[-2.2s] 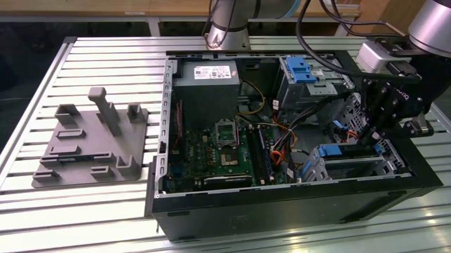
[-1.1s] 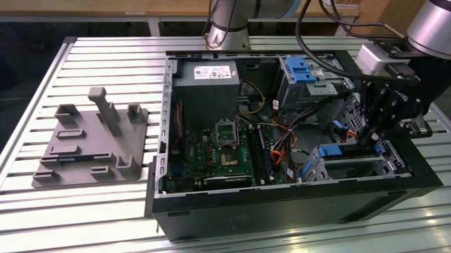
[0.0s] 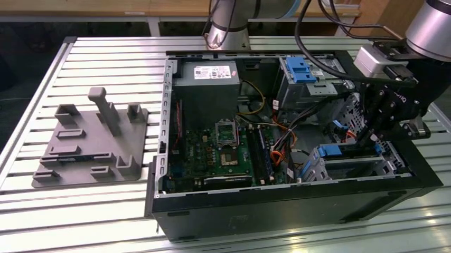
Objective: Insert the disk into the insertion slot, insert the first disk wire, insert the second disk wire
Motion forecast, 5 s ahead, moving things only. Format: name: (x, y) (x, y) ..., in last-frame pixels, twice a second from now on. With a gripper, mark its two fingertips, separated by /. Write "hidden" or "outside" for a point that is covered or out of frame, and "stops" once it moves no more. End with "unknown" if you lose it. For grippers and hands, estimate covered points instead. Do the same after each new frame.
gripper: (362, 142)/(364, 145) (362, 142)/(364, 145) (361, 143)/(364, 146) (361, 143)/(364, 148) (360, 136)/(369, 149) (365, 128)/(376, 142) (370, 123)/(381, 137) stops

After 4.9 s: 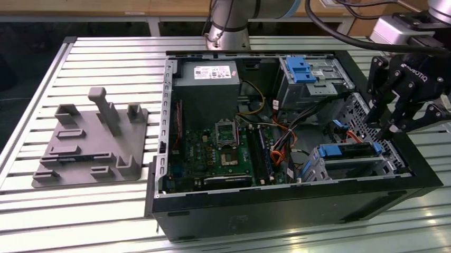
gripper: (370, 123)/(382, 137) (370, 123)/(382, 137) (370, 123)/(382, 137) (370, 123)/(382, 137) (370, 123)/(382, 137) (369, 122)/(382, 136) (366, 117)/(378, 130) (361, 114)/(373, 127) (352, 114)/(364, 127) (346, 116)/(356, 129) (341, 119)/(351, 132)

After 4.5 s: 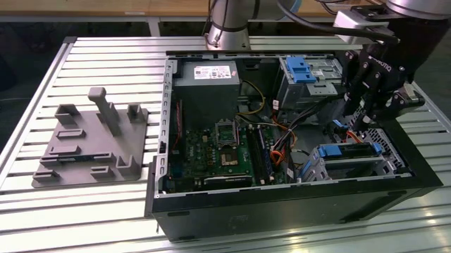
gripper: (346, 116)/(356, 129) (341, 119)/(351, 132) (337, 121)/(347, 134) (337, 122)/(347, 135) (337, 123)/(346, 136) (337, 124)/(346, 137) (336, 125)/(346, 138) (337, 125)/(346, 138) (337, 127)/(345, 136) stops

